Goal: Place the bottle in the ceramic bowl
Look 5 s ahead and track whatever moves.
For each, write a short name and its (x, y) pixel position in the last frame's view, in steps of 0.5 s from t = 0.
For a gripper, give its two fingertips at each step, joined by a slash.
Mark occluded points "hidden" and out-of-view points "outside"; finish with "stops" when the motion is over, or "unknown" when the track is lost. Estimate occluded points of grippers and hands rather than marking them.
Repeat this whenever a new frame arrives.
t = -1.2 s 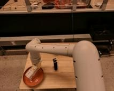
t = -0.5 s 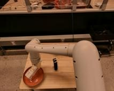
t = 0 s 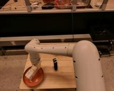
robot's right gripper: (38, 70)/(33, 67) (37, 69)/(34, 67) (37, 70)/(34, 68) (37, 70)/(34, 68) (37, 70)/(34, 68) (37, 70)/(34, 68) (36, 70)/(34, 69) (36, 70)/(34, 69) stops

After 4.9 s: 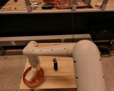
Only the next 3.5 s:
robot's right gripper: (36, 70)/(34, 70) (35, 70)/(34, 70) (35, 71)/(34, 70) (35, 71)/(34, 70) (35, 72)/(34, 71) (36, 72)/(33, 71) (39, 74)/(30, 70) (40, 74)/(29, 70)

